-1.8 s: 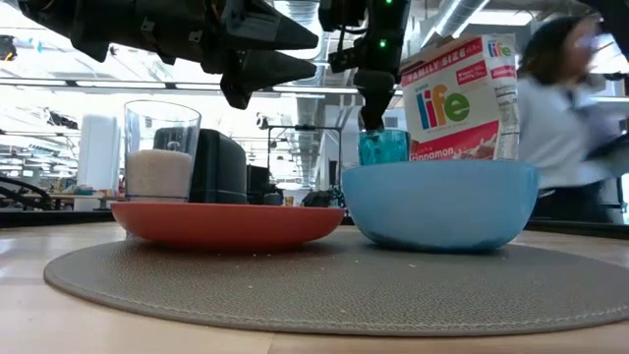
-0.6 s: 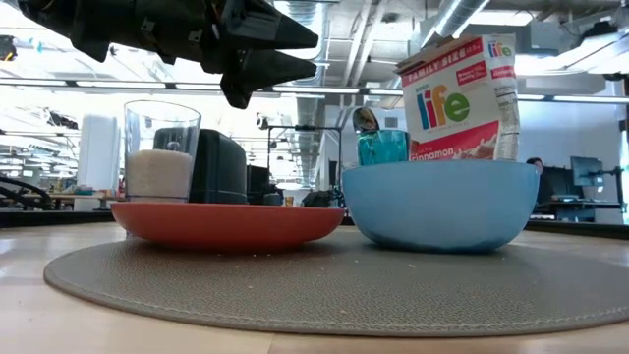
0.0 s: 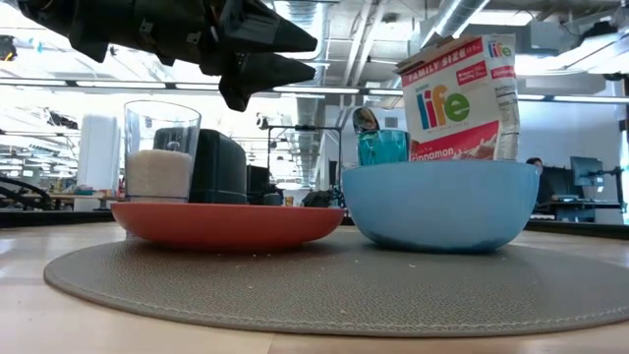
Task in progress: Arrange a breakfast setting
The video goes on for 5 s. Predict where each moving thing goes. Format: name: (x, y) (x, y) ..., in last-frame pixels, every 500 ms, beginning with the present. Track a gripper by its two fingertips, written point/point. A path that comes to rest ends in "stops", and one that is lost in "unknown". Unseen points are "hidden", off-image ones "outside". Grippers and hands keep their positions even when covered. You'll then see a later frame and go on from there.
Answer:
red apple: hidden hidden hidden hidden hidden hidden hidden hidden (502, 26) (381, 51) (332, 73)
robot's left gripper: (314, 71)/(316, 47) (312, 66)/(312, 40) (314, 47)/(315, 17) (314, 42)/(316, 11) (314, 42)/(316, 12) (314, 42)/(316, 12) (314, 42)/(316, 12) (314, 43)/(316, 13) (311, 49)/(311, 20) (263, 68)/(254, 46) (244, 91)/(228, 73)
robot's right gripper: outside outside outside outside outside outside outside outside outside/(500, 23) (375, 34)/(374, 50) (333, 52)/(334, 64)

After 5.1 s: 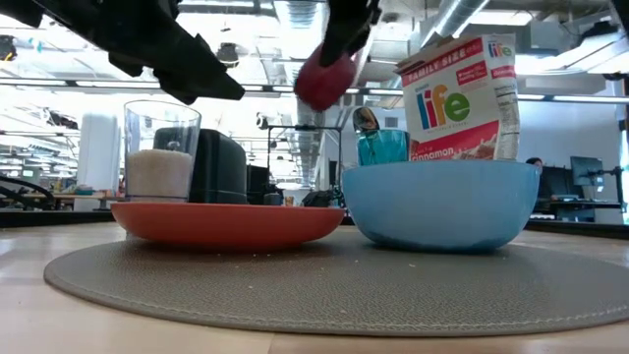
red apple: (325, 78) (327, 120) (329, 162) (330, 205) stops
robot's left gripper: (243, 93)/(226, 76) (231, 98)/(209, 78) (222, 101)/(196, 79) (222, 101)/(197, 79) (222, 102)/(197, 79) (223, 101)/(197, 78) (226, 102)/(202, 82) (231, 102)/(212, 83) stops
robot's right gripper: (329, 64)/(331, 74) (329, 143)/(331, 143) (345, 195)/(343, 191) (342, 196)/(339, 192) (336, 160)/(335, 161) (343, 70)/(343, 85) (368, 66)/(372, 75) (356, 99)/(364, 103) (358, 126)/(363, 124) (360, 125)/(361, 124) (363, 124)/(363, 124)

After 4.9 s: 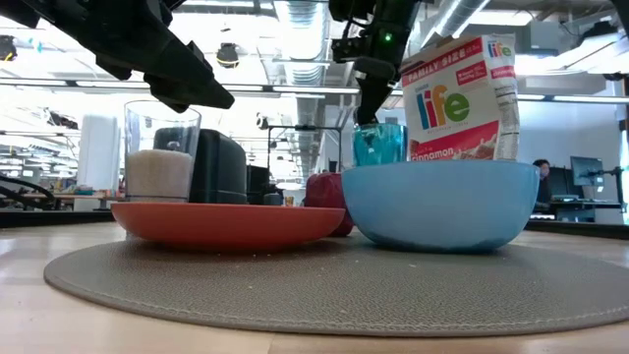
spoon with green and white handle: (379, 164) (381, 137) (383, 110) (385, 90) (383, 81) (397, 40) (433, 37) (523, 50) (585, 119) (585, 171) (583, 209)
robot's left gripper: (232, 102)/(213, 83) (232, 102)/(213, 83) (233, 101)/(213, 83) (237, 102)/(221, 86) (237, 102)/(221, 86) (242, 101)/(232, 85) (266, 62)/(262, 38) (273, 101)/(270, 76) (258, 97)/(250, 65) stops
robot's right gripper: (361, 124)/(362, 124) (362, 98)/(363, 98) (365, 43)/(365, 43) (377, 42)/(377, 42) (375, 45)/(375, 45) outside outside outside (528, 56)/(527, 58) (535, 133)/(534, 134) (523, 180)/(523, 181)

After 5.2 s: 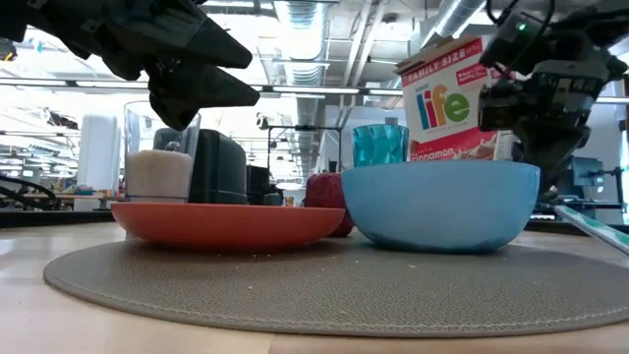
spoon with green and white handle: (582, 221) (580, 240) (578, 246) stops
robot's left gripper: (258, 97)/(251, 66) (259, 97)/(251, 66) (260, 97)/(253, 66) (260, 96)/(254, 66) (260, 97)/(254, 66) (264, 79)/(258, 46) outside outside (212, 13)/(212, 13) (185, 51)/(185, 51) (166, 84)/(166, 84)
robot's right gripper: (522, 199)/(522, 200) (507, 225)/(506, 227) (500, 238)/(499, 241) (504, 229)/(502, 237) (515, 208)/(513, 216) (516, 126)/(511, 144) (519, 51)/(503, 75) (538, 24)/(526, 36) (537, 16)/(534, 19) (532, 44)/(530, 45) (528, 68)/(527, 69)

